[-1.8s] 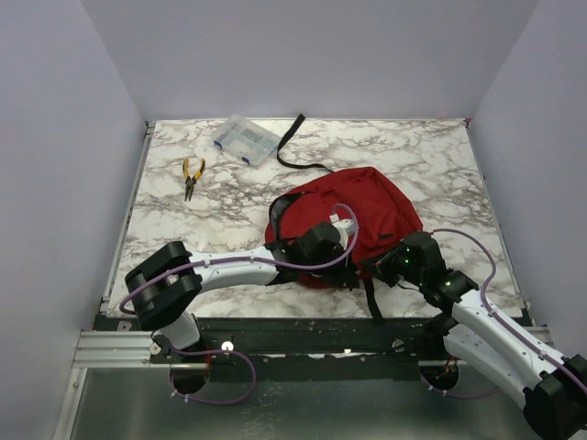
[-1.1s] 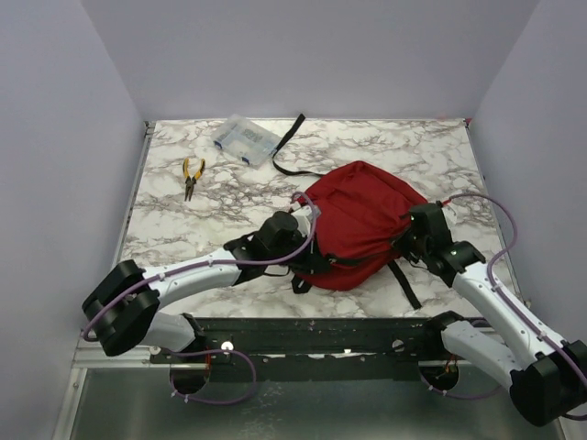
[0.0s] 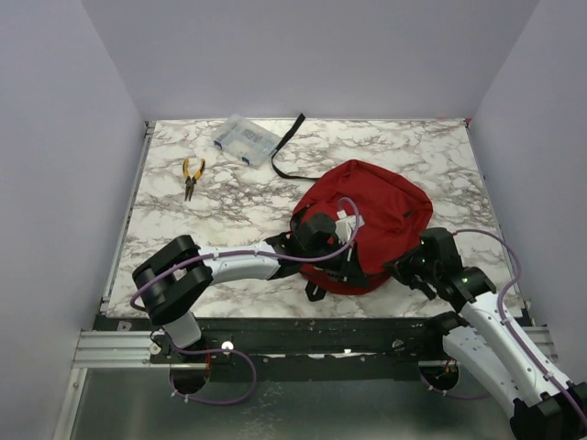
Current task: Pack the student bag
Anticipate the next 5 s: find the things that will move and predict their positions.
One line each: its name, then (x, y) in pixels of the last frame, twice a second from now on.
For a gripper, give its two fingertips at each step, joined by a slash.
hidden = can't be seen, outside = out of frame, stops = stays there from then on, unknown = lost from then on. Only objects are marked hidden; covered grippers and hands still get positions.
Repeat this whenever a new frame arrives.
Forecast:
red backpack: (360, 226) (367, 229) (372, 231) (372, 232) (371, 232) (368, 223) (367, 219) (368, 222) stops
robot's left gripper: (369, 286)/(369, 286) (312, 256)/(312, 256) (335, 264)/(341, 266) (363, 284)/(368, 287) (365, 300)/(370, 304) (350, 258)/(358, 260) (351, 250)/(358, 252) (347, 274)/(351, 275) (352, 289)/(355, 290) (353, 291)/(358, 293) (344, 265)/(350, 268)
robot's right gripper: (386, 265)/(386, 266) (409, 256)/(409, 256) (403, 239)/(420, 254) (380, 265)/(391, 277) (379, 276)/(379, 276) (372, 253)/(372, 253) (369, 252)/(369, 252) (369, 258)/(379, 266) (365, 276)/(372, 286) (363, 278)/(363, 278) (360, 265)/(360, 265)

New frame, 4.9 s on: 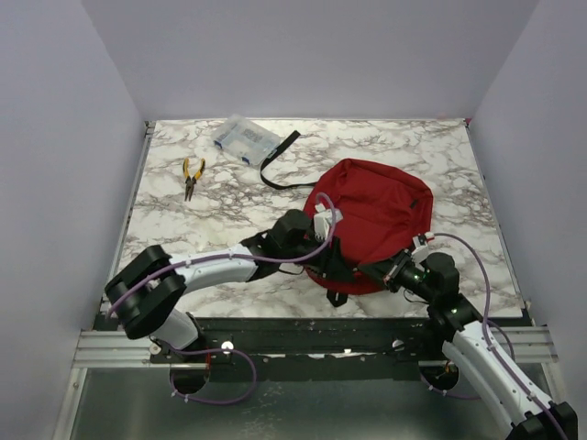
robot's left gripper: (348, 276)/(354, 279) (347, 248)/(353, 250) (352, 259)/(356, 262) (351, 269)/(351, 270) (349, 269)/(349, 269) (350, 272)/(350, 272) (348, 279)/(350, 280) (346, 285)/(352, 288) (354, 285)/(359, 286) (330, 271)/(330, 271) (330, 267)/(330, 267)
robot's right gripper: (360, 267)/(360, 267) (358, 262)/(358, 262) (358, 263)/(358, 263) (357, 265)/(357, 265) (358, 267)/(358, 267) (358, 270)/(358, 270) (358, 271)/(358, 271) (358, 271)/(358, 271) (358, 271)/(358, 271) (369, 267)/(369, 267) (392, 260)/(397, 265)

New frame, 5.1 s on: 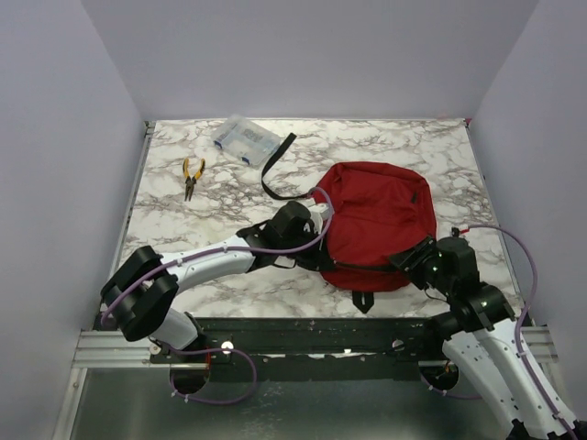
robot's left gripper: (335, 269)/(335, 269) (357, 281)/(357, 281) (362, 279)/(362, 279) (366, 281)/(366, 281) (325, 244)/(325, 244) (342, 264)/(342, 264) (355, 274)/(355, 274) (325, 254)/(325, 254) (334, 235)/(334, 235) (307, 233)/(314, 232) (257, 192)/(276, 215)
robot's right gripper: (391, 257)/(399, 265) (382, 268)/(394, 284) (379, 275)/(394, 297) (382, 282)/(382, 282) (397, 270)/(397, 270) (404, 258)/(413, 276) (392, 286)/(393, 287) (395, 277)/(395, 277) (400, 271)/(400, 271) (407, 249)/(418, 267) (461, 195)/(490, 209)

